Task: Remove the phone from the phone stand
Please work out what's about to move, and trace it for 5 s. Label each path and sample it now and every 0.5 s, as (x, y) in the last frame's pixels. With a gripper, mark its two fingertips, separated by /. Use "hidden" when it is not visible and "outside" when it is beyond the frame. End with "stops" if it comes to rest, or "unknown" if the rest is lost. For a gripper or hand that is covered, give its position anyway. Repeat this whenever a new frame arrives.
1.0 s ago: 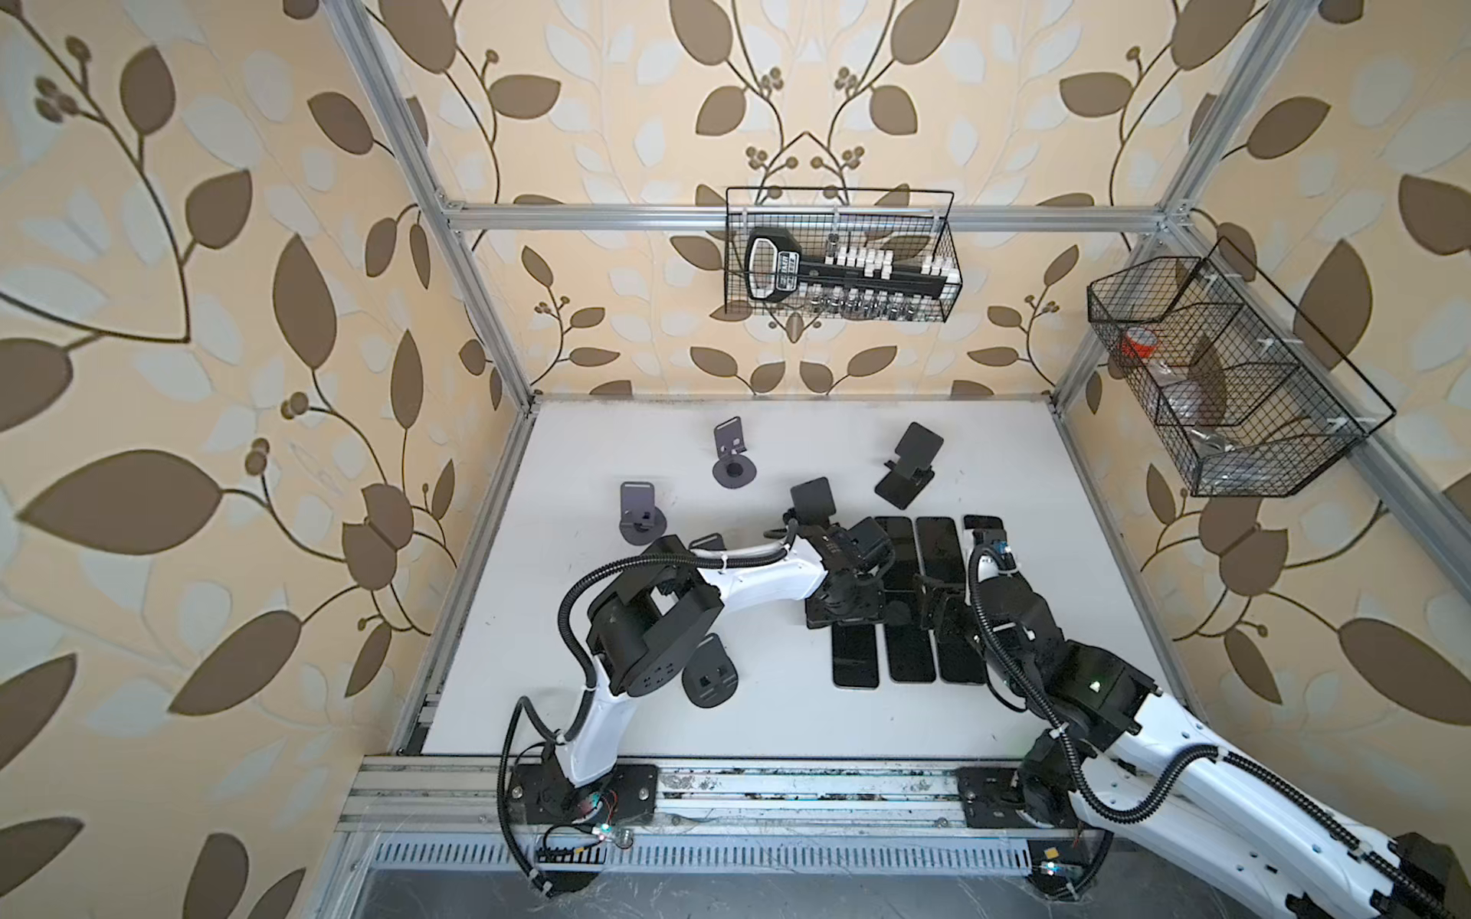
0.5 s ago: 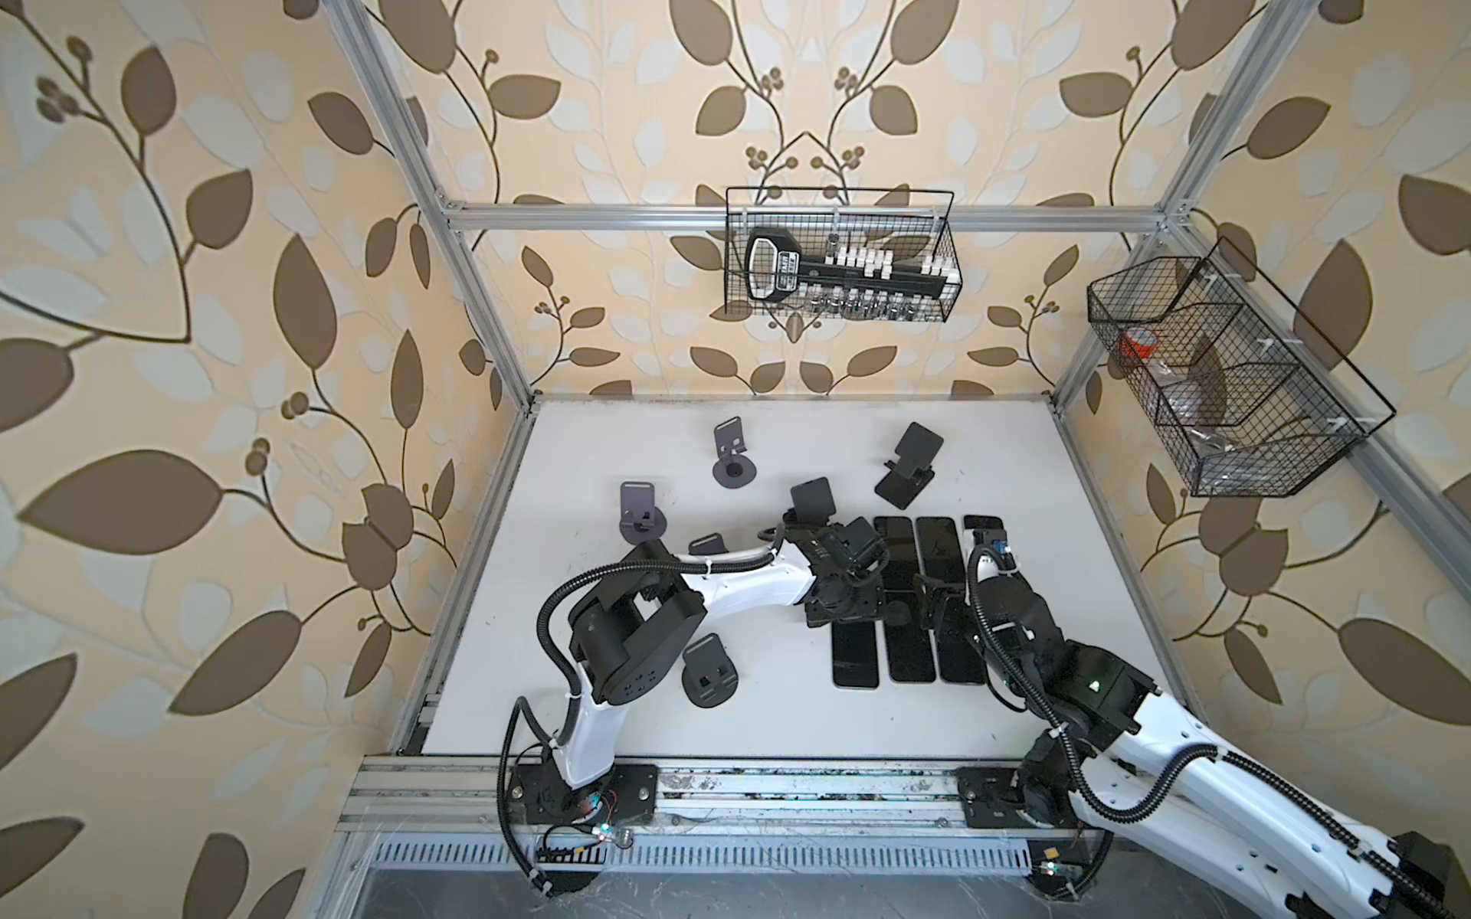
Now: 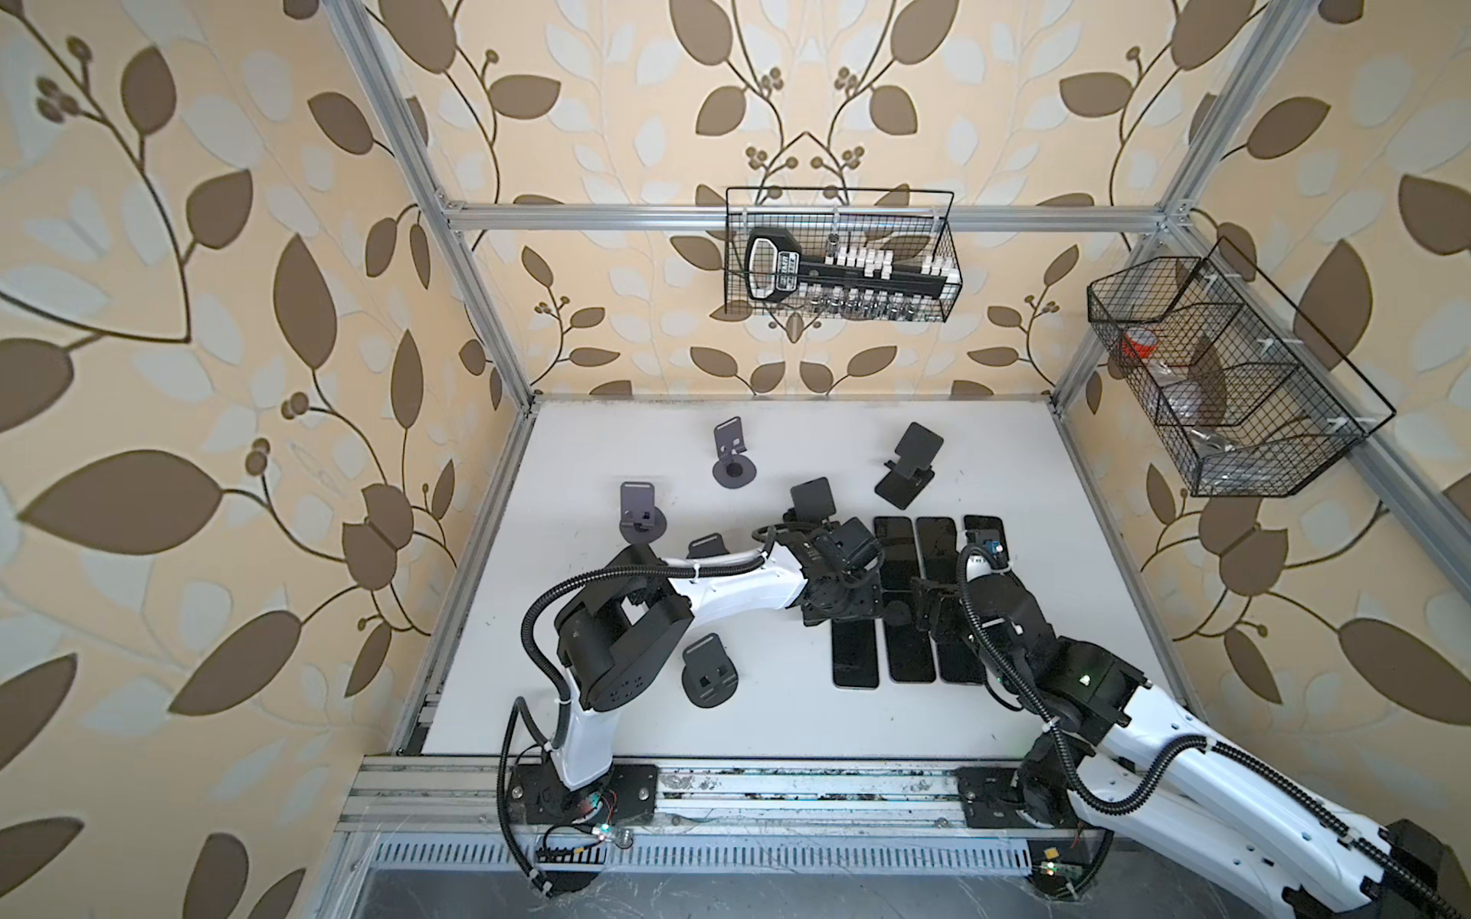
robot's left gripper: (832, 613)/(878, 607) (829, 609)/(875, 604) (813, 567)/(862, 571) (732, 487)/(787, 495) (562, 497)/(625, 483) (558, 534)/(618, 522) (586, 516)/(646, 515) (598, 506)/(656, 510) (578, 520)/(637, 518) (585, 527)/(644, 524) (599, 516)/(655, 516)
robot's right gripper: (913, 582)/(962, 581) (909, 575)/(960, 575) (903, 538)/(954, 540) (940, 479)/(996, 495) (1011, 477)/(1067, 504) (1006, 489)/(1062, 507) (994, 497)/(1050, 513) (975, 519)/(1031, 528) stops

